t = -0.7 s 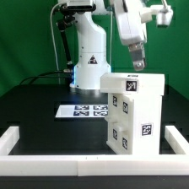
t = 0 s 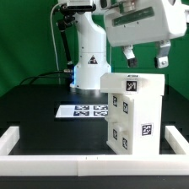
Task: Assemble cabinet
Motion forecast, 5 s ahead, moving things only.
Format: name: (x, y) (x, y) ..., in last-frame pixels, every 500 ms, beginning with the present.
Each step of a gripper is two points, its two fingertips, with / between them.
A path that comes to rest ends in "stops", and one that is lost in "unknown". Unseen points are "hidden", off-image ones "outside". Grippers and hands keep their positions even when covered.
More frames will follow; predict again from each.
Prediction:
white cabinet body with doors: (134, 123) (134, 123) (134, 123) (134, 123) (134, 123) (134, 123) (134, 123) (133, 123) (131, 123) (129, 124) (129, 124)
gripper: (135, 67)/(159, 67) (131, 68)/(164, 66) (123, 67)/(167, 63) (123, 67)/(161, 63) (127, 68)/(156, 64) (136, 72)/(149, 66) (128, 84)/(135, 76) (128, 85)/(134, 79) (123, 85)/(132, 79) (116, 84)/(134, 80) (115, 83)/(139, 79)

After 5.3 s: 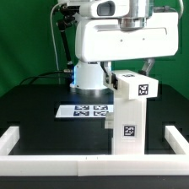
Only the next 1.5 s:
gripper: (114, 82)/(140, 80) (114, 82)/(142, 81) (114, 82)/(143, 81) (118, 81)/(145, 81)

